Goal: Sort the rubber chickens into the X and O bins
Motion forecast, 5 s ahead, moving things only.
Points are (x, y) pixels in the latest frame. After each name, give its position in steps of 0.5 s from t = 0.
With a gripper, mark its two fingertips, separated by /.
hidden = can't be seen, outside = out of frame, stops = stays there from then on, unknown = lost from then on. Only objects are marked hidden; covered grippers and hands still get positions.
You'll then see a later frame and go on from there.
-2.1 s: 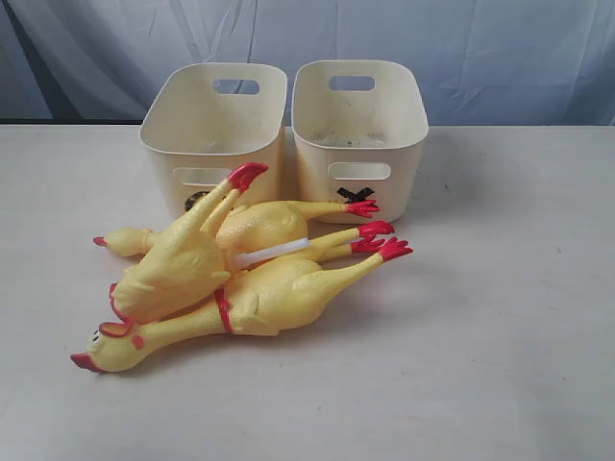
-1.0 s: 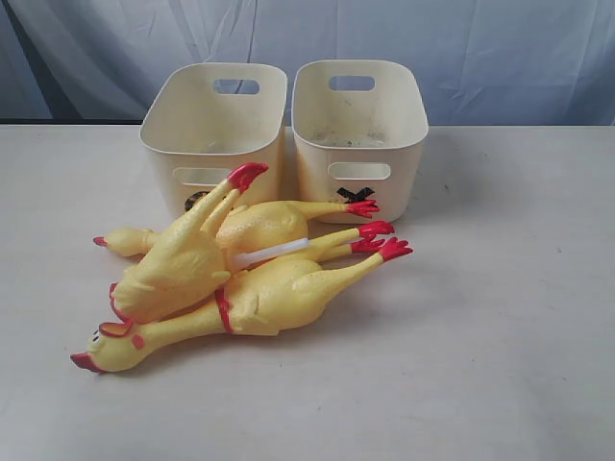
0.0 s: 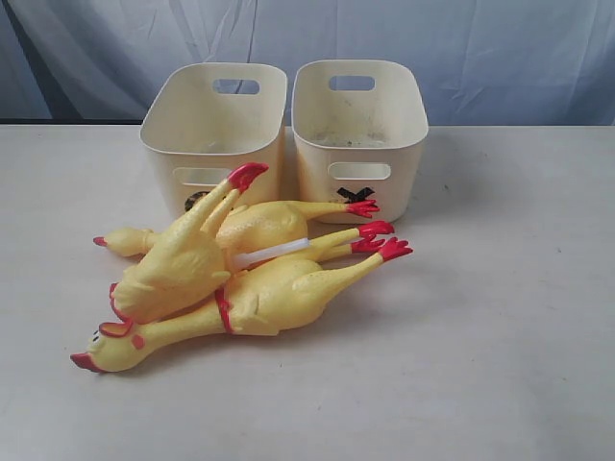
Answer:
headless rubber chicken body: (184, 255) (184, 255) (184, 255) (184, 255) (184, 255) (184, 255) (184, 257) (190, 254) (212, 161) (274, 74) (335, 49)
robot's left gripper: outside outside outside (64, 78)/(64, 78) (184, 166)/(184, 166) (188, 186)/(222, 219) (203, 194)/(227, 217) (222, 206)/(230, 214) (235, 102)/(243, 109) outside outside

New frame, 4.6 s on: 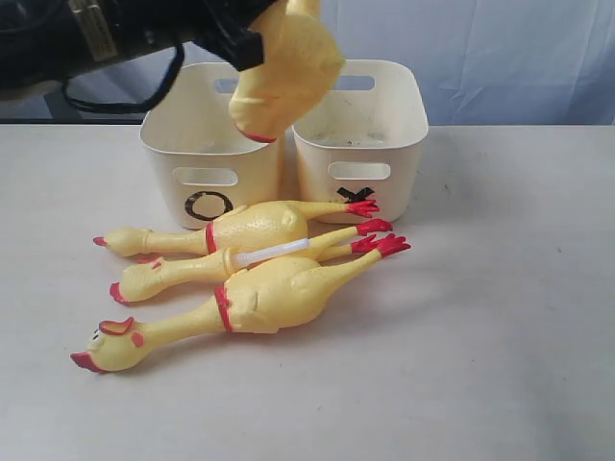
headless rubber chicken body: (288, 58) (347, 47) (372, 64) (362, 117) (369, 143) stops
robot's left gripper: outside outside outside (377, 56)/(385, 63) (363, 38)/(400, 64) (348, 15)/(385, 42) (313, 9)/(315, 10) (228, 111)/(228, 111) (136, 253)/(136, 253) (50, 277)/(50, 278) outside

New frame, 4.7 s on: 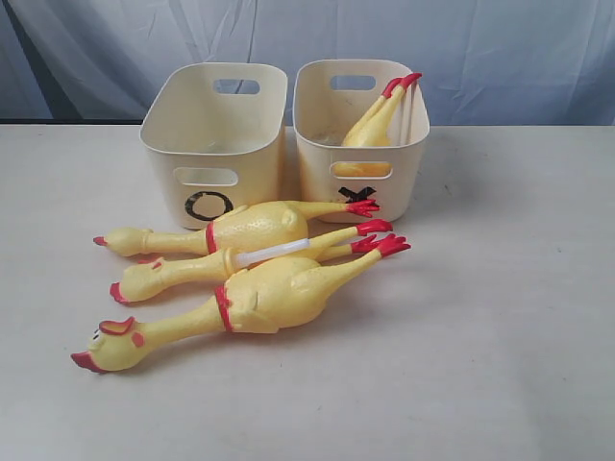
robot's right gripper: outside outside outside (504, 158)/(504, 158) (422, 155)/(422, 155) (362, 179)/(362, 179) (290, 184)/(290, 184) (224, 225)/(245, 192) (261, 233)/(302, 232) (268, 232)/(308, 229) (200, 243)/(232, 214)

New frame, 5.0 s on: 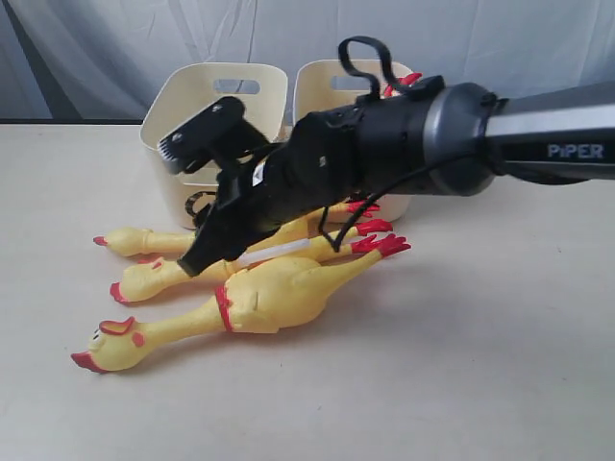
rubber chicken head with white tube: (194, 271) (194, 271) (194, 271) (194, 271) (196, 271) (204, 265) (240, 196) (282, 112) (325, 63) (350, 63) (351, 72)
robot's right gripper: (200, 243)/(232, 214) (191, 279)/(209, 241) (186, 293)/(194, 253) (195, 292)/(199, 252) (199, 283)/(201, 258) (206, 279)/(208, 260) (173, 240)/(179, 220) (221, 111)/(235, 96) (315, 61)/(330, 52) (347, 61)/(361, 52) (349, 65)/(374, 50)

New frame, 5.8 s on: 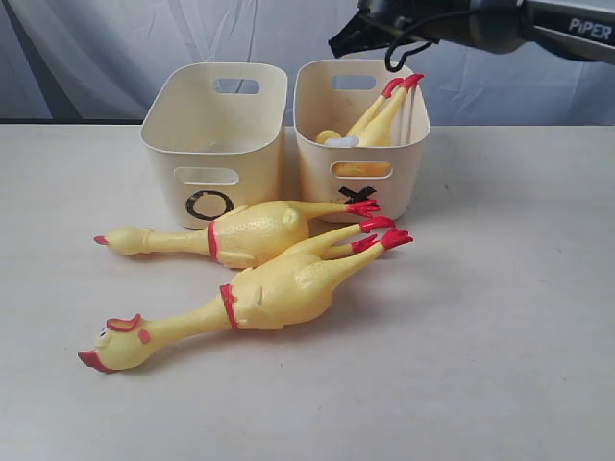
robot's left gripper: outside outside outside (6, 171)/(15, 177) (137, 174)/(178, 207) (204, 233)/(242, 274) (193, 290)/(208, 342) (207, 293)/(218, 343) (197, 316)/(203, 349) (179, 329)/(183, 349) (198, 338)/(206, 357)
robot's right gripper: (406, 23)/(410, 21) outside outside (591, 21)/(591, 21) outside outside outside outside outside stops

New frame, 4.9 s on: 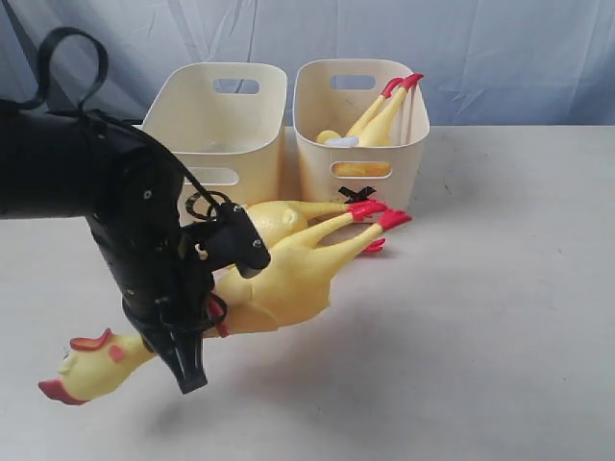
whole yellow rubber chicken: (235, 303) (274, 251) (295, 138) (242, 64) (237, 44) (237, 45) (239, 93) (240, 114) (235, 135) stops
robot's left gripper: (181, 338)/(188, 357) (244, 329)/(257, 344) (301, 205)/(318, 206) (265, 129)/(277, 118) (271, 75)/(277, 58) (277, 77)/(280, 59) (274, 122)/(278, 106) (276, 140)/(279, 124) (275, 146)/(282, 112) (275, 141)/(282, 95) (274, 146)/(278, 80)

